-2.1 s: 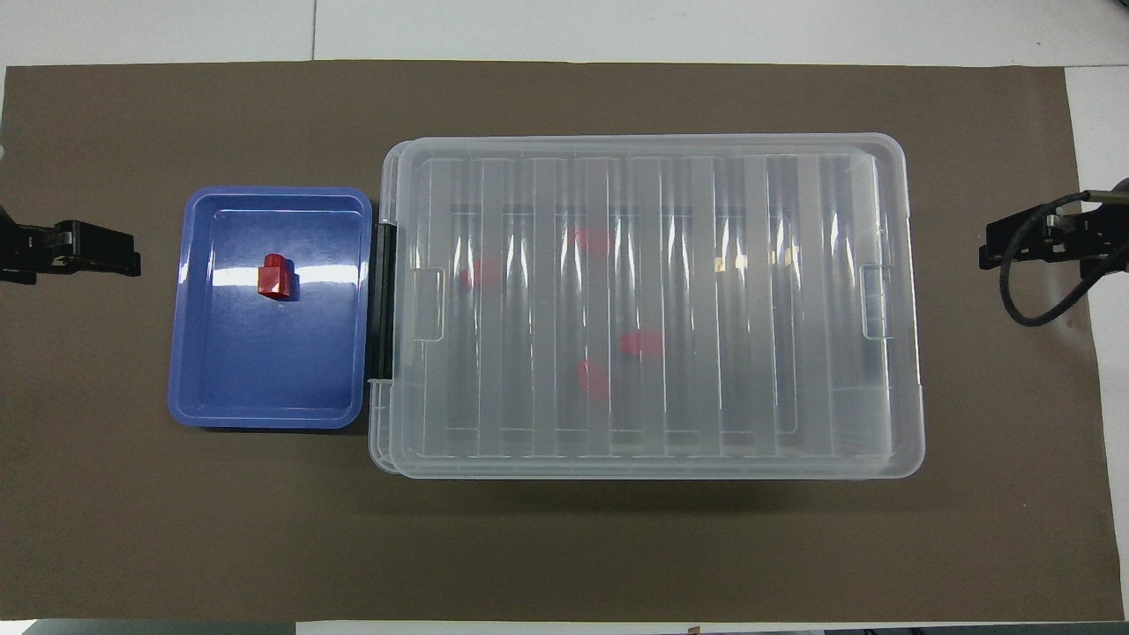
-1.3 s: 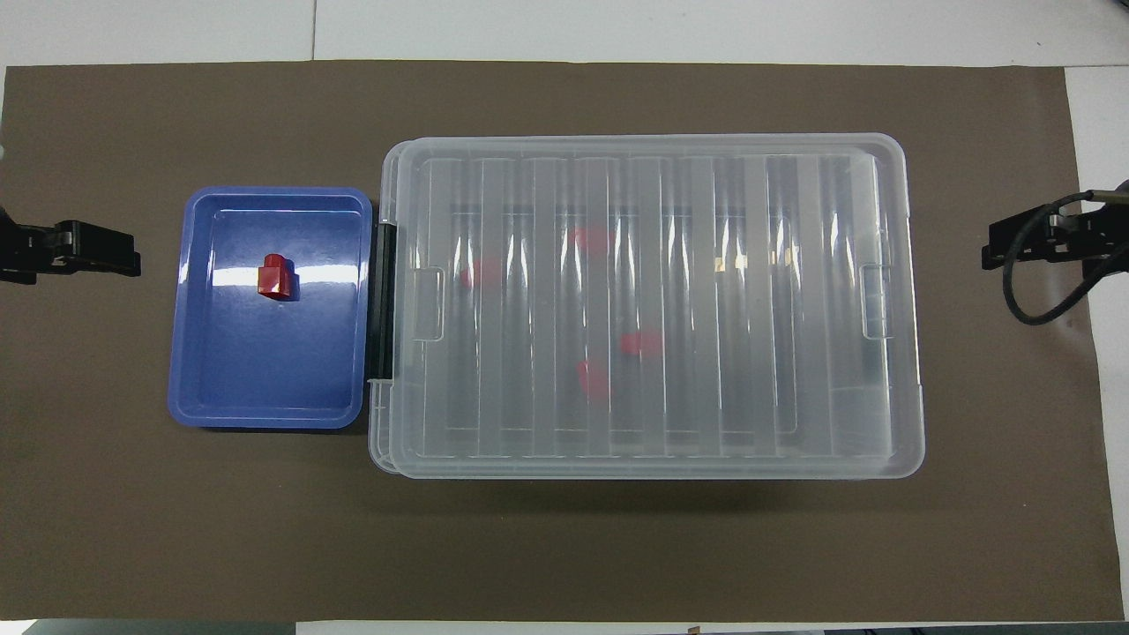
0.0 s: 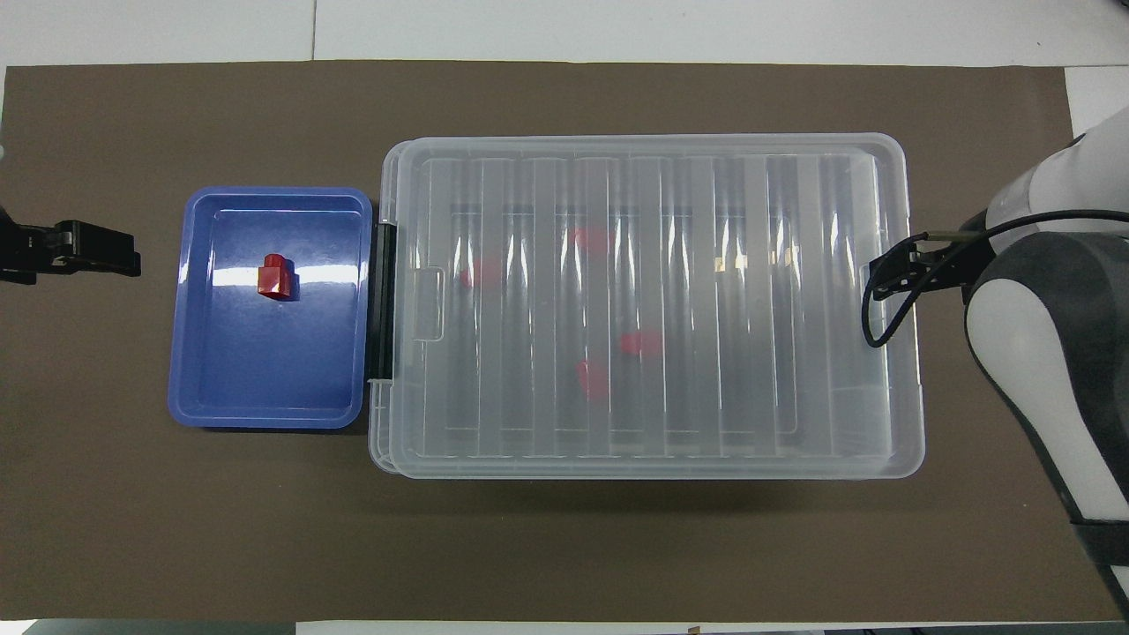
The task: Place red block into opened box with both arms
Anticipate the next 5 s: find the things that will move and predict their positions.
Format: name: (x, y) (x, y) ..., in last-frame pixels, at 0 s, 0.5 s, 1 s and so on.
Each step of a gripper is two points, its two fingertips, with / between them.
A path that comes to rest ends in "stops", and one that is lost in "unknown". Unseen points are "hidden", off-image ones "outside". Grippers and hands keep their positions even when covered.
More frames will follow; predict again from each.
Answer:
clear ribbed plastic lid: (653, 305) (653, 305) (657, 305) (698, 308) (734, 309) (766, 309) (797, 311) (819, 312) stops
small red block: (275, 277) (275, 277) (275, 277) (275, 277) (275, 277) (275, 277) (275, 277) (275, 277) (274, 276) (261, 269) (243, 257)
robot's left gripper: (124, 260)/(25, 269) (124, 260)/(25, 269) (124, 260)/(25, 269) (124, 260)/(25, 269) (127, 261)/(28, 270) (148, 253)/(52, 260) (231, 274)/(155, 279) (293, 279)/(230, 282) (286, 286)/(250, 288) (271, 276)/(248, 277) (215, 271)/(188, 273)
robot's right gripper: (958, 299)/(878, 296) (959, 309)/(884, 308) (976, 311)/(902, 311) (1025, 310)/(952, 313) (1047, 308)/(975, 314) (1083, 306)/(1011, 316) (1113, 310)/(1043, 323) outside/(1066, 329) outside/(1074, 324) outside/(1061, 295) (1102, 265)/(1015, 273)

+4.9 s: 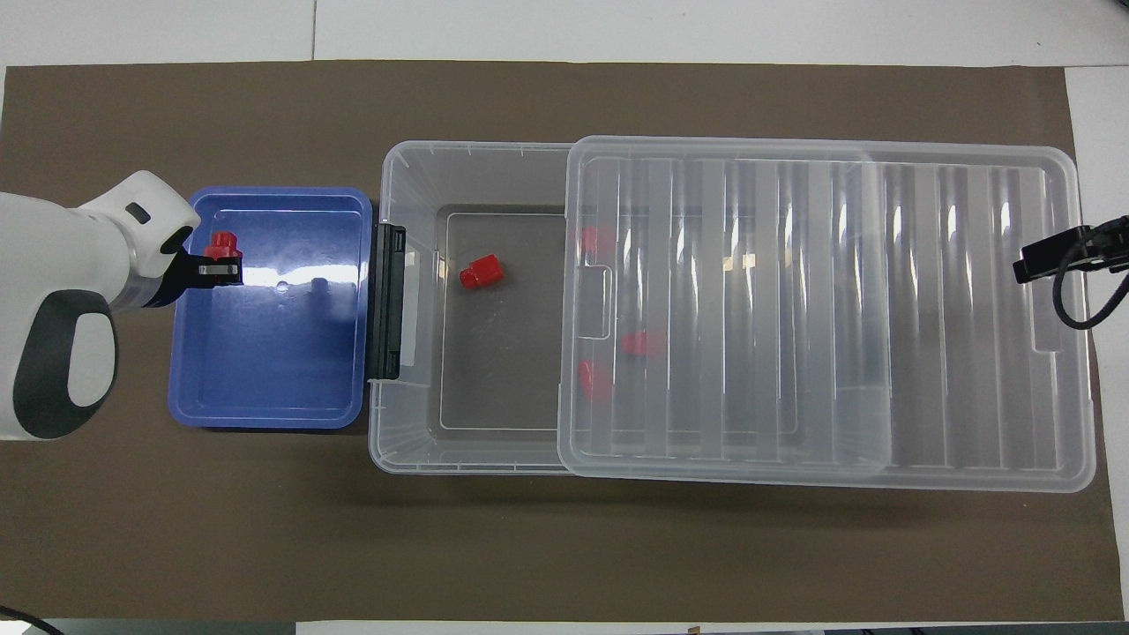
small red block: (222, 254) (295, 266) hidden hidden hidden hidden hidden (501, 365) stops
robot's left gripper: (229, 271)/(204, 272) (308, 283)/(280, 286) (449, 329)/(422, 332) (498, 355)/(473, 357) (506, 370)/(483, 372) (511, 373)/(489, 374) (528, 366)/(469, 370) (501, 342)/(426, 350) (380, 294)/(295, 303) (244, 246)/(152, 254) (183, 233)/(88, 245)
robot's right gripper: (1111, 261)/(1026, 271) outside/(1050, 270) outside/(1041, 270) outside/(1041, 270) outside/(1041, 270) outside/(1071, 274) outside outside outside (1098, 320)/(1097, 320) (1073, 313)/(1072, 313)

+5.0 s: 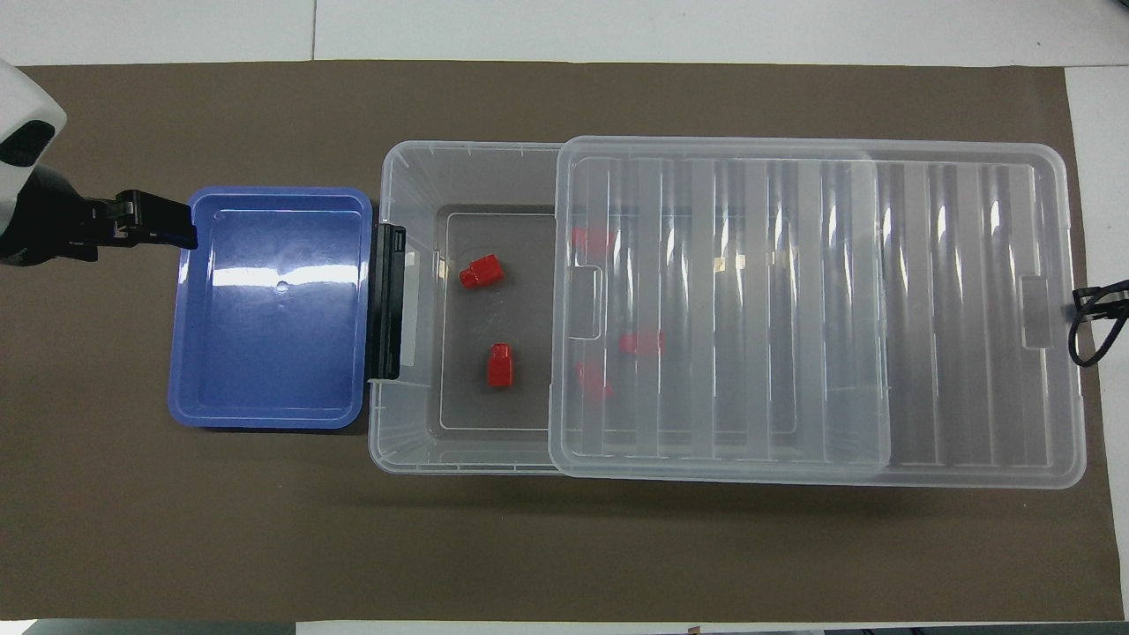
clear ribbed plastic lid: (813, 310) (790, 308) (749, 305) (711, 305) (678, 305) (666, 305) (656, 305) (646, 305) stops
robot's left gripper: (183, 233)/(88, 245) (184, 248)/(89, 255) (184, 250)/(89, 255) (184, 251)/(89, 256) (182, 253)/(87, 256) (181, 253)/(86, 256) (181, 253)/(86, 256) (182, 254)/(87, 257) (182, 254)/(87, 257) (183, 256)/(89, 259) (190, 258)/(96, 259)
robot's right gripper: (1072, 313)/(1072, 313) (1050, 307)/(1049, 307) (1010, 299)/(1009, 299) (974, 293)/(974, 293) (933, 289)/(932, 289) (925, 288)/(924, 288) (912, 288)/(912, 288) (907, 289)/(906, 289) (908, 289)/(907, 289) (1005, 285)/(1004, 285) (1068, 285)/(1024, 280)

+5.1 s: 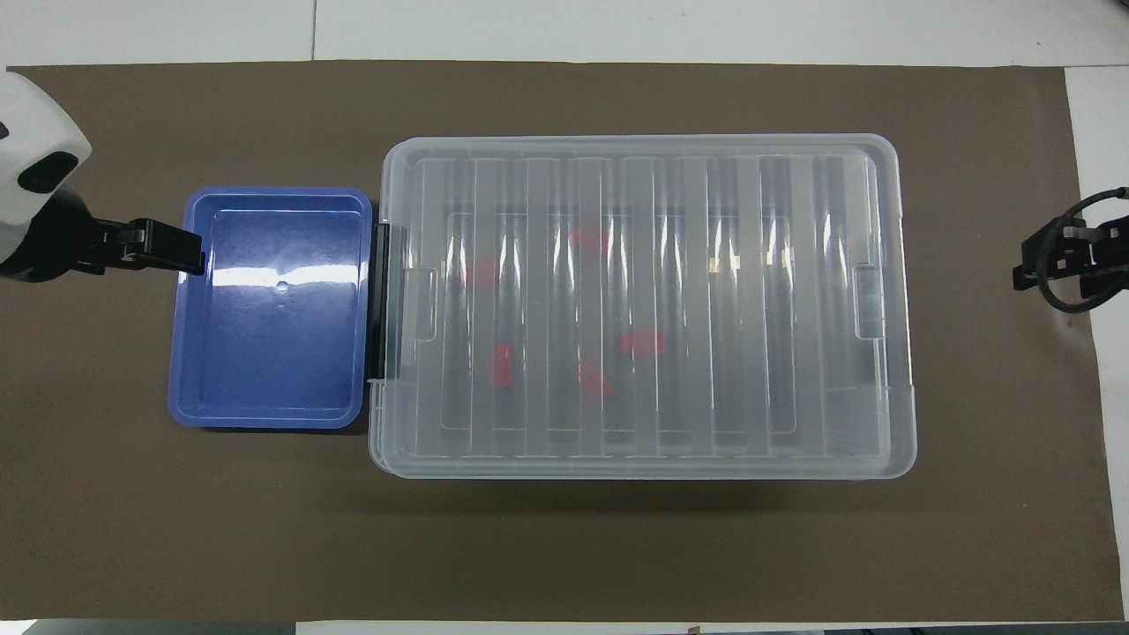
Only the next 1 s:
robot's right gripper: (1078, 285)/(1023, 279) (1125, 284)/(1027, 272) (1126, 285)/(1028, 273)

